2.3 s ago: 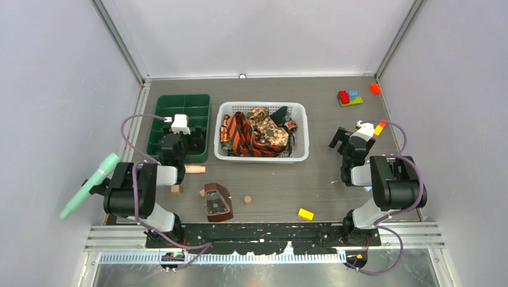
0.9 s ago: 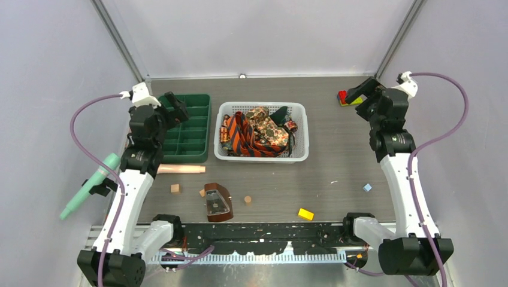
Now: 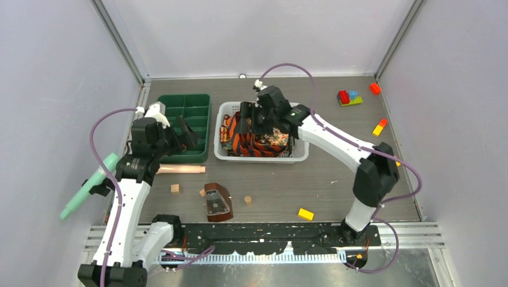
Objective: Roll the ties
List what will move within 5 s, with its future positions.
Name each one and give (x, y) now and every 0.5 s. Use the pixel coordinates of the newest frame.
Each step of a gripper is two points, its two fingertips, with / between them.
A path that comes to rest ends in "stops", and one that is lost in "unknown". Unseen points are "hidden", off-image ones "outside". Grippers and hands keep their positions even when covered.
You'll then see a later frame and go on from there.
orange and navy striped tie: (249, 140) (249, 140) (249, 140) (248, 133) (249, 115) (260, 92) (279, 82) (286, 122) (272, 137) (266, 142) (260, 144)
robot's left gripper: (177, 143)/(198, 136) (175, 147)/(197, 141) (175, 151)/(196, 145) (174, 152)/(196, 146) (174, 152)/(196, 147) (174, 152)/(196, 147) (180, 146)/(199, 144) (200, 118)/(213, 128) (232, 122)/(240, 142) (235, 110)/(248, 132) (246, 107)/(255, 131)
robot's right gripper: (236, 130)/(253, 131) (235, 133)/(248, 133) (231, 135)/(239, 136) (232, 123)/(233, 123) (232, 79)/(232, 79) (250, 48)/(250, 48) (270, 41)/(271, 41) (279, 83)/(279, 83) (259, 111)/(260, 111) (253, 116)/(254, 116) (246, 120)/(247, 120)

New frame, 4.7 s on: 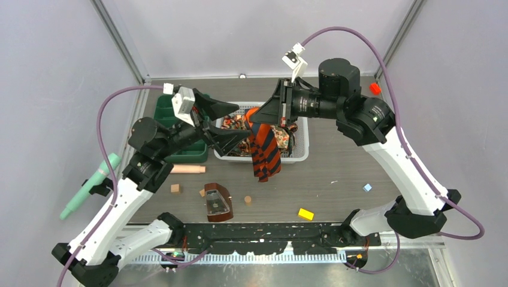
orange and navy striped tie: (264, 146) (258, 143) (251, 145) (247, 146) (243, 147) (224, 146) (198, 145) (184, 148) (184, 151) (187, 151) (189, 150)
white plastic basket: (261, 132) (261, 132) (261, 132) (261, 132) (261, 132) (261, 132) (261, 132) (261, 131) (262, 118) stops
pile of patterned ties: (259, 132) (259, 132) (259, 132) (259, 132) (259, 132) (259, 132) (259, 132) (259, 131) (261, 118) stops
brown wooden metronome: (218, 203) (218, 203) (218, 203) (218, 203) (218, 203) (218, 203) (218, 203) (218, 203) (222, 202) (231, 198) (239, 194)
robot's left gripper: (239, 106)/(251, 130) (250, 108)/(258, 133) (262, 113)/(267, 134) (263, 123)/(264, 128) (260, 128)/(261, 129) (228, 126)/(229, 128) (192, 118)/(194, 119) (189, 121)/(191, 122) (183, 127)/(185, 128) (182, 129)/(184, 130) (178, 127)/(181, 128)
robot's right gripper: (250, 118)/(251, 118) (244, 120)/(245, 120) (238, 116)/(238, 116) (237, 110)/(237, 110) (243, 103)/(253, 102) (292, 105)/(310, 106) (247, 148)/(259, 145) (231, 171)/(242, 169) (247, 137)/(258, 138) (243, 129)/(254, 128) (203, 143)/(212, 142)

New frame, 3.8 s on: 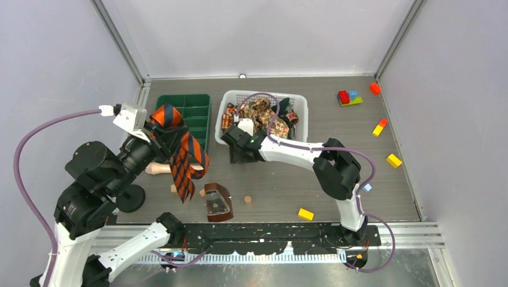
orange and navy striped tie: (183, 151) (186, 151) (188, 150) (191, 150) (193, 149) (196, 149) (198, 148) (201, 148) (203, 147) (206, 147) (208, 146)
white plastic basket: (262, 119) (262, 117) (263, 115) (264, 114) (264, 112) (265, 110) (265, 109) (266, 107) (266, 105) stops
pile of patterned ties: (260, 119) (261, 117) (261, 115) (262, 114) (262, 112) (263, 110) (263, 108) (264, 106) (264, 105) stops
brown wooden metronome: (218, 203) (227, 199) (236, 196) (245, 192) (254, 189) (262, 185) (271, 182) (280, 178) (289, 174) (298, 171) (307, 167)
robot's left gripper: (187, 124)/(189, 125) (182, 129)/(184, 130) (181, 128)/(183, 129) (185, 129)/(187, 130) (191, 122)/(193, 123) (163, 115)/(165, 115) (160, 116)/(163, 116) (161, 118)/(163, 118) (163, 119)/(165, 120) (166, 121)/(169, 121) (173, 124)/(176, 124)
robot's right gripper: (236, 158)/(247, 157) (260, 119)/(271, 120) (203, 142)/(211, 141) (223, 139)/(234, 138) (238, 146)/(255, 142) (208, 179)/(229, 168) (202, 186)/(226, 177) (203, 192)/(225, 184) (207, 192)/(224, 186) (214, 191)/(230, 184) (216, 184)/(233, 178)

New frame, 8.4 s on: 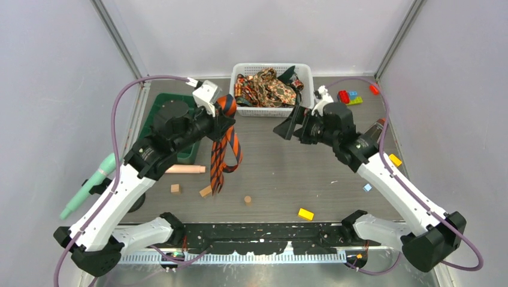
orange and navy striped tie: (225, 143) (231, 133) (231, 131) (224, 130) (217, 130) (218, 132) (223, 135) (262, 139) (328, 149) (376, 144) (392, 148)
robot's left gripper: (233, 118)/(235, 119) (242, 108)/(244, 109) (243, 107)/(245, 108) (230, 104)/(231, 104) (219, 105)/(221, 105) (217, 104)/(219, 104) (218, 111)/(220, 111) (234, 114)/(247, 116) (232, 114)/(252, 120) (228, 117)/(249, 123) (242, 113)/(259, 122)
robot's right gripper: (275, 129)/(293, 133) (251, 150)/(263, 147) (238, 156)/(252, 150) (238, 147)/(250, 145) (233, 142)/(243, 141) (224, 138)/(235, 137) (248, 131)/(249, 131) (295, 100)/(296, 100) (359, 66)/(360, 67) (443, 54)/(444, 55) (447, 57)/(449, 58)

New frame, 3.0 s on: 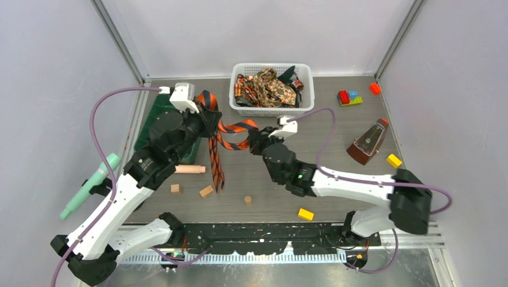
orange and navy striped tie: (223, 135) (266, 141) (331, 149) (378, 144) (388, 148) (316, 152) (282, 153) stops
robot's left gripper: (219, 112)/(220, 112) (235, 114)/(251, 117) (231, 114)/(252, 120) (228, 118)/(249, 124) (243, 113)/(260, 123) (249, 131)/(256, 138) (248, 131)/(254, 138) (282, 138)/(287, 147) (285, 132)/(289, 137) (290, 133)/(292, 136) (295, 124)/(296, 125)
robot's right gripper: (251, 130)/(252, 130) (299, 97)/(300, 97) (364, 65)/(365, 66) (449, 55)/(450, 56) (436, 56)/(437, 57) (301, 77)/(302, 77) (301, 68)/(302, 67) (283, 89)/(284, 89) (283, 93)/(285, 93) (281, 97)/(282, 97) (281, 96)/(282, 96)

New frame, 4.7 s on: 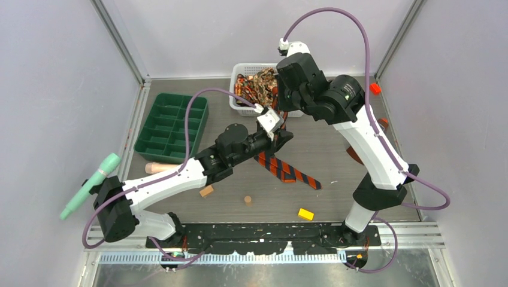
orange and navy striped tie: (280, 154) (280, 153) (281, 152) (280, 152) (280, 152) (278, 143) (273, 116) (267, 98) (259, 110) (249, 121) (239, 136)
robot's left gripper: (292, 134)/(293, 135) (297, 114)/(297, 115) (277, 127)/(291, 146) (283, 122)/(296, 138) (296, 120)/(297, 121) (297, 109)/(298, 110) (283, 55)/(284, 56) (278, 18)/(279, 18) (282, 34)/(283, 35) (257, 45)/(258, 46) (236, 52)/(237, 52)
robot's right gripper: (279, 99)/(281, 99) (282, 91)/(283, 91) (289, 85)/(290, 85) (286, 89)/(287, 89) (285, 89)/(286, 89) (284, 85)/(289, 85) (300, 78)/(326, 78) (323, 101)/(349, 103) (305, 124)/(330, 125) (279, 137)/(301, 141) (268, 145)/(287, 148)

